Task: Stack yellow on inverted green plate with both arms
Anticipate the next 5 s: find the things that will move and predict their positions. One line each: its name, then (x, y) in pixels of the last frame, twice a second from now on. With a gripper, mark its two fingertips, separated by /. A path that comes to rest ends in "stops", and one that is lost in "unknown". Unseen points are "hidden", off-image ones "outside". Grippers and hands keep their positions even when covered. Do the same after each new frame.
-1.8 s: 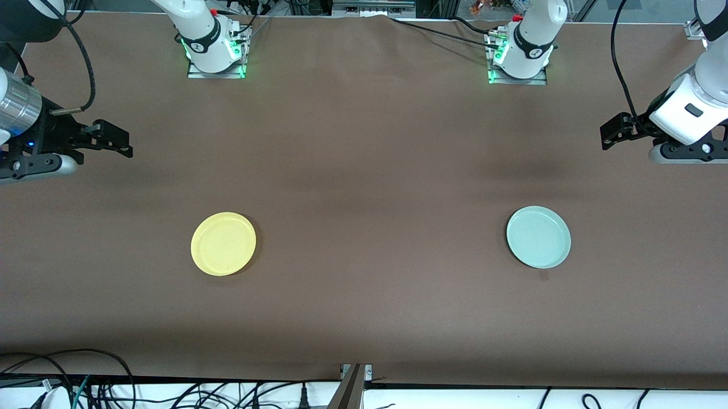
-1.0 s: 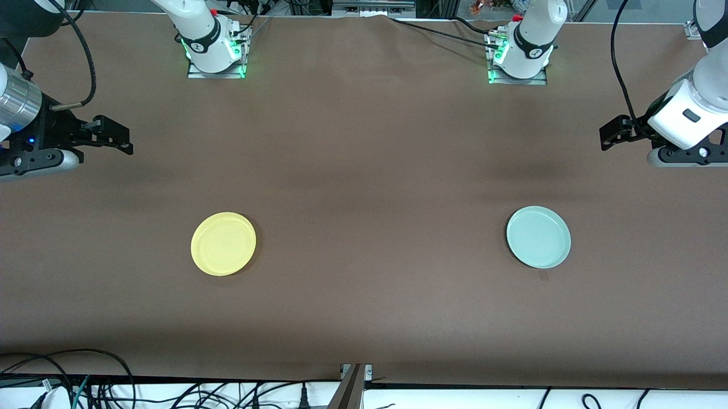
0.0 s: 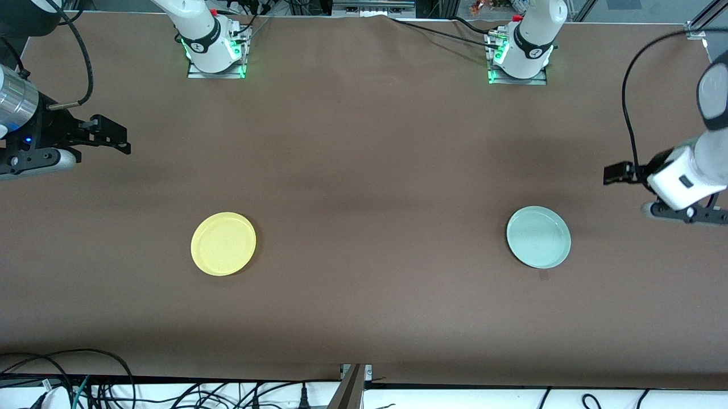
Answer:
green plate: (538, 237) (538, 237) (538, 237) (539, 238) (545, 239) (538, 236) (511, 230) (483, 223) (460, 217) (445, 210) (441, 207)
robot's left gripper: (606, 181)/(649, 186) (588, 225)/(621, 238) (561, 240)/(588, 257) (565, 244)/(584, 258) (570, 251)/(571, 252) (579, 261)/(580, 262) (576, 260)/(577, 261) (523, 237)/(524, 237) (474, 215)/(475, 216) (457, 203)/(458, 202) (442, 196)/(449, 194)
robot's right gripper: (82, 158)/(127, 150) (81, 158)/(126, 150) (82, 158)/(127, 150) (82, 158)/(127, 150) (84, 160)/(129, 152) (85, 161)/(129, 153) (83, 160)/(128, 152) (82, 160)/(126, 152) (79, 162)/(124, 155) (66, 165)/(111, 160) (72, 172)/(116, 166)

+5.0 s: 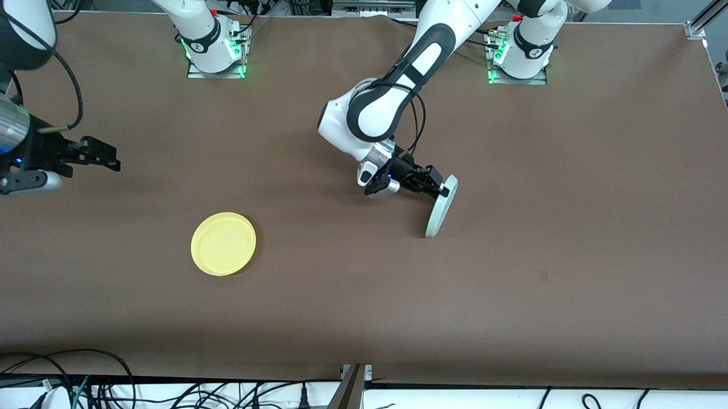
green plate: (441, 207) (420, 208) (411, 208) stops
yellow plate: (223, 243) (223, 243) (223, 243) (223, 243) (223, 243) (223, 243) (238, 242) (277, 239) (344, 219) (402, 198) (406, 198)
robot's left gripper: (440, 195)/(448, 193) (374, 185)/(403, 183) (376, 212)/(410, 208) (481, 228)/(522, 228) (558, 199)/(604, 201) (603, 169)/(653, 168) (604, 159)/(651, 159) stops
robot's right gripper: (73, 173)/(117, 167) (123, 219)/(159, 215) (158, 246)/(189, 242) (171, 248)/(195, 245) (177, 249)/(195, 247) (184, 249)/(196, 247) (190, 249)/(190, 248) (217, 245)/(218, 245) (307, 217)/(308, 217) (377, 187)/(377, 187) (379, 189)/(379, 189)

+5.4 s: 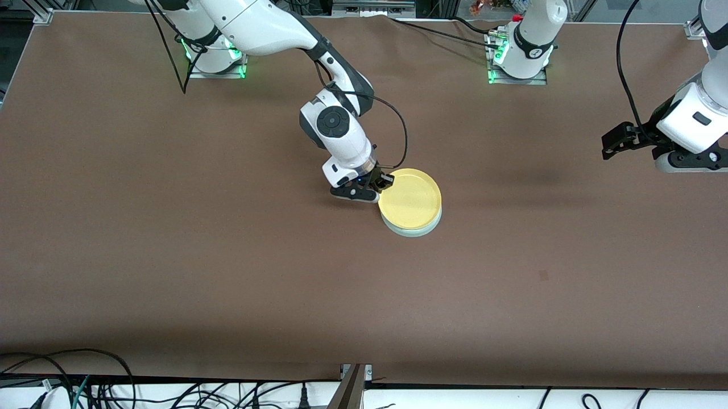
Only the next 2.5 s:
robot's right gripper: (379, 190)/(379, 190) (380, 191)/(380, 191) (379, 192)/(383, 193) (357, 204)/(383, 209) (253, 199)/(288, 207) (150, 150)/(191, 155)

